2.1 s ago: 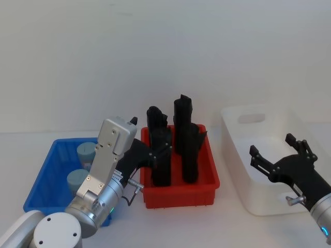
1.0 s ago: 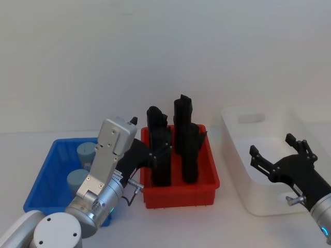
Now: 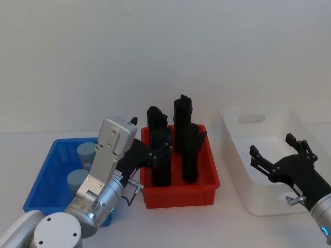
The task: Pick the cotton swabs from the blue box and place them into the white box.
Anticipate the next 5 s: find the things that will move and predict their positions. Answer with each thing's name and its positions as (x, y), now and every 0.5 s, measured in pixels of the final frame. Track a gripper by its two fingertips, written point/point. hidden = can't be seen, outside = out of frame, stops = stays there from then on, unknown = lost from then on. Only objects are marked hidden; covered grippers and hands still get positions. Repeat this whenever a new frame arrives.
black bag roll: (191, 152) (191, 152) (191, 152) (191, 152) (191, 152) (191, 152) (191, 152) (191, 152) (192, 152) (192, 146) (199, 121)
robot's right gripper: (253, 149)/(288, 138) (250, 146)/(284, 135) (227, 132)/(255, 121) (206, 133)/(231, 119) (205, 136)/(228, 121) (190, 139)/(213, 123) (180, 143)/(201, 127) (175, 143)/(196, 127) (178, 139)/(190, 130) (179, 134)/(189, 127) (185, 107)/(197, 100)

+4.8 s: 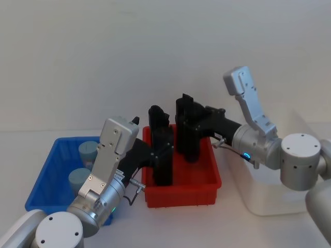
black bag roll: (193, 132) (210, 98) (243, 90) (265, 97) (270, 128) (274, 152) stops
robot's left gripper: (136, 122)/(168, 139) (136, 122)/(168, 139) (136, 122)/(168, 139) (136, 122)/(168, 139) (136, 122)/(168, 139) (116, 125)/(150, 140) (74, 152)/(110, 164) (52, 178)/(87, 186) (52, 181)/(84, 189) (60, 176)/(91, 186) (63, 175)/(92, 185)
robot's right gripper: (181, 119)/(192, 111) (202, 83)/(215, 76) (237, 66)/(252, 60) (261, 77)/(277, 73) (261, 93)/(290, 87) (262, 97)/(293, 92) stops

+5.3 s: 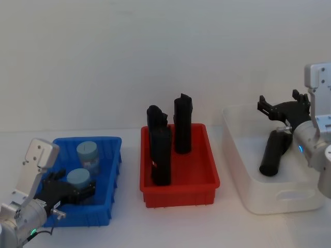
cotton swab jar with light blue lid: (81, 187) (81, 187) (81, 187) (81, 186) (82, 186) (82, 186) (82, 179) (88, 152) (101, 110) (114, 69) (151, 52)
robot's left gripper: (64, 174)/(93, 185) (63, 172)/(92, 183) (63, 172)/(91, 182) (64, 172)/(92, 183) (67, 173)/(94, 184) (72, 175)/(91, 182) (74, 171)/(92, 179) (75, 144)/(95, 153) (81, 103)/(103, 114) (103, 54)/(128, 70) (145, 32)/(169, 52)
robot's right gripper: (263, 99)/(294, 94) (263, 99)/(294, 94) (263, 99)/(294, 94) (263, 99)/(294, 94) (263, 99)/(294, 94) (263, 99)/(294, 94) (263, 99)/(294, 94) (263, 99)/(294, 94) (253, 96)/(283, 88) (233, 96)/(262, 85) (224, 104)/(252, 88)

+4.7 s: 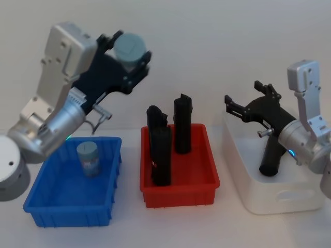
cotton swab jar with light blue lid: (130, 55) (165, 50) (182, 57) (182, 64) (184, 69) (188, 71) (190, 74) (191, 77) (192, 79) stops
robot's left gripper: (122, 38)/(147, 56) (157, 33)/(180, 53) (173, 41)/(195, 60) (177, 48)/(199, 67) (177, 53)/(199, 71) (182, 54)/(204, 72) (184, 57)/(205, 75) (185, 61)/(206, 78) (186, 64)/(206, 81) stops
robot's right gripper: (228, 99)/(256, 85) (220, 109)/(247, 90) (205, 115)/(231, 91) (196, 113)/(222, 87) (191, 105)/(219, 80) (179, 107)/(207, 81) (180, 98)/(208, 73) (177, 95)/(207, 69) (177, 94)/(207, 68) (177, 94)/(207, 68) (182, 89)/(200, 73)

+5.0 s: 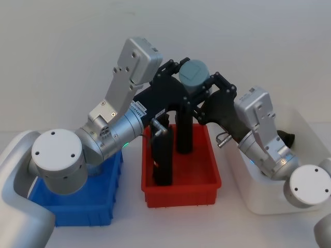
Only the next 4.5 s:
cotton swab jar with light blue lid: (193, 81) (193, 81) (201, 81) (228, 84) (257, 97) (260, 118) (257, 141) (254, 159) stops
robot's left gripper: (185, 65)/(206, 82) (184, 64)/(207, 84) (180, 61)/(210, 87) stops
robot's right gripper: (182, 89)/(200, 73) (182, 89)/(200, 73) (188, 88)/(207, 72) (216, 88)/(235, 76) (248, 102)/(267, 93) (250, 115)/(269, 106) (238, 127)/(264, 113) (236, 131)/(261, 117) stops

